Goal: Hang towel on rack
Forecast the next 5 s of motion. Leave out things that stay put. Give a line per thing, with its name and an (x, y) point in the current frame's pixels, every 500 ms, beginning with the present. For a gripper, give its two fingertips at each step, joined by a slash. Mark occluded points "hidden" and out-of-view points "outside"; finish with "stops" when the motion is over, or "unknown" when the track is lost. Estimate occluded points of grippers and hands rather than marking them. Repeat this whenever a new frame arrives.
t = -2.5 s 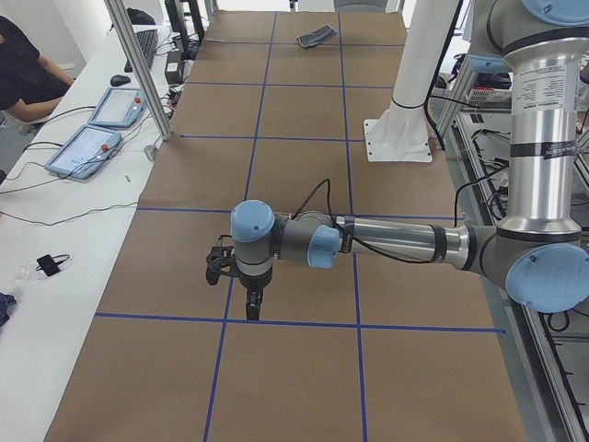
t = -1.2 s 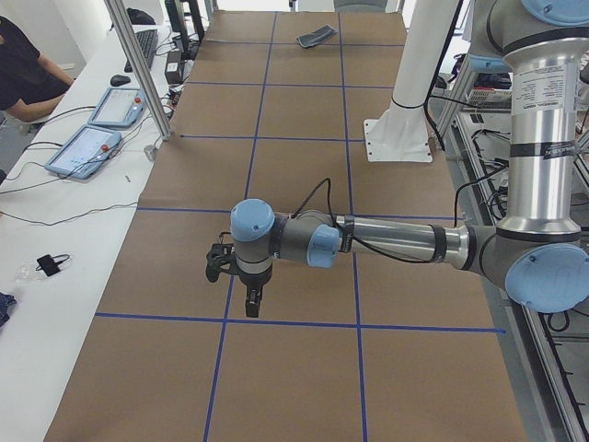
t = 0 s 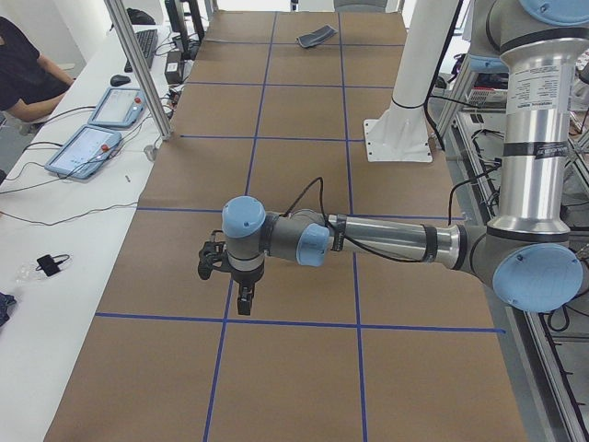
grey and blue towel: (317, 37) (317, 37) (317, 37) (317, 37) (317, 37) (314, 36) (308, 32) (302, 29) (294, 25) (283, 21) (272, 17)
robot's left gripper: (247, 310)/(252, 279) (247, 310)/(252, 279) (246, 309)/(251, 278) (245, 307)/(250, 277) (244, 306)/(249, 276) (241, 306)/(247, 276) (240, 306)/(246, 275) (239, 304)/(246, 273) (219, 278)/(225, 249) (210, 204)/(212, 178) (237, 150)/(230, 128)
robot's right gripper: (295, 7)/(295, 1) (294, 23)/(291, 16) (295, 33)/(291, 27) (298, 37)/(294, 31) (303, 37)/(298, 30) (305, 37)/(300, 31) (301, 35)/(301, 34) (296, 22)/(296, 21) (287, 7)/(286, 6) outside outside

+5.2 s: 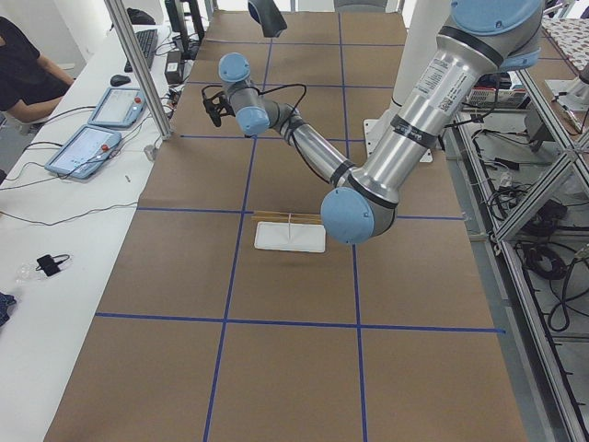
grey and blue towel: (267, 16) (266, 33) (265, 51) (266, 62) (269, 69) (272, 75) (275, 80) (279, 83) (284, 86) stops
robot's left gripper: (247, 136)/(236, 115) (256, 123)/(242, 105) (258, 119)/(241, 102) (258, 116)/(242, 98) (262, 111)/(246, 94) (262, 101)/(245, 86) (265, 97)/(248, 83) (265, 87)/(248, 72) (265, 86)/(249, 71) (269, 84)/(254, 68) (274, 83)/(260, 68)
robot's right gripper: outside outside (257, 28)/(257, 28) (258, 36)/(258, 36) (261, 39)/(261, 39) (268, 49)/(268, 49) (268, 55)/(268, 54) (273, 65)/(273, 65) (284, 67)/(284, 67) (286, 71)/(286, 70) (282, 68)/(281, 67)

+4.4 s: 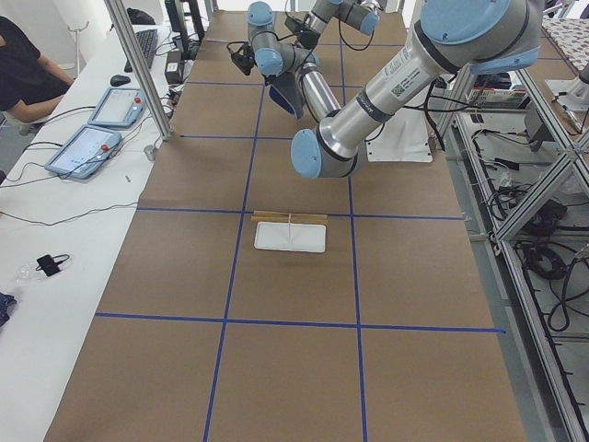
grey and blue towel: (288, 88) (285, 89) (281, 90) (279, 91) (280, 89) (280, 89) (280, 89) (279, 90) (277, 92) (266, 96) (263, 107)
robot's left gripper: (267, 84)/(253, 69) (273, 83)/(259, 68) (279, 81)/(266, 67) (274, 76)/(273, 75) (275, 79)/(272, 76) (279, 83)/(268, 69) (277, 82)/(269, 72) (274, 79)/(272, 77) (273, 79)/(272, 78) (263, 77)/(262, 77) (258, 89)/(258, 88)
robot's right gripper: (287, 71)/(287, 71) (283, 68)/(282, 68) (279, 70)/(279, 70) (279, 70)/(279, 70) (279, 68)/(279, 68) (279, 68)/(279, 67) (279, 67)/(279, 67) (280, 67)/(279, 66) (282, 66)/(280, 63) (294, 58)/(286, 48) (294, 42)/(287, 29)

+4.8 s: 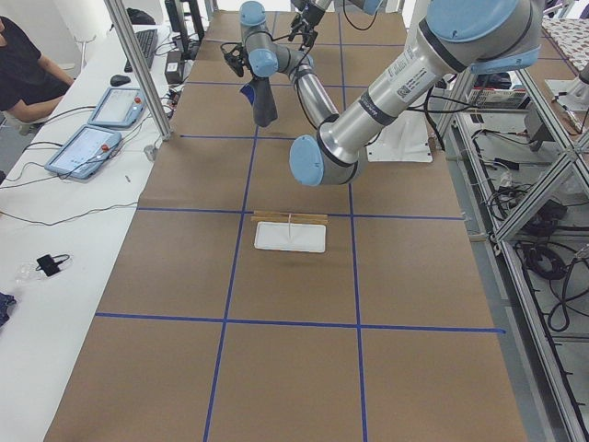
grey and blue towel: (260, 99) (266, 121) (271, 143) (275, 172) (278, 195) (281, 211) (282, 221) stops
robot's left gripper: (257, 81)/(256, 80) (262, 99)/(262, 99) (265, 121)/(265, 121) (271, 161)/(271, 161) (273, 193)/(272, 193) (279, 213)/(278, 213) (280, 234)/(280, 233) (276, 243)/(275, 237) (269, 254)/(267, 232) (254, 292)/(259, 266) (246, 319)/(258, 292)
robot's right gripper: (299, 50)/(290, 38) (286, 30)/(279, 16) (270, 17)/(264, 3) (264, 11)/outside (268, 13)/(266, 2) (274, 13)/(273, 3) (276, 11)/(275, 2) (279, 12)/(278, 3) (286, 16)/(285, 8) (286, 20)/(286, 11) (277, 6)/outside

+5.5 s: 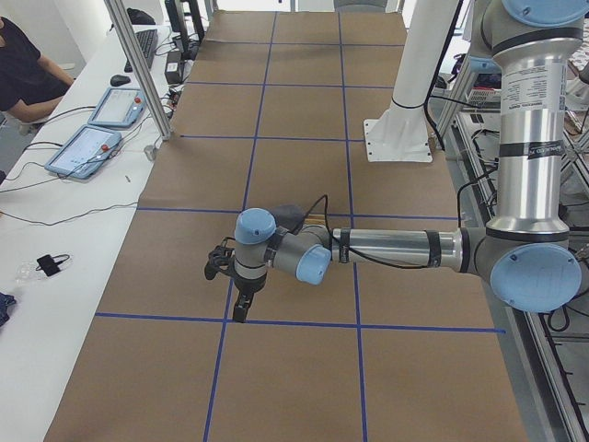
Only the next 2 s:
robot's left gripper: (241, 319)/(253, 291) (248, 314)/(255, 283) (252, 296)/(258, 265) (257, 302)/(261, 271) (257, 301)/(261, 270)

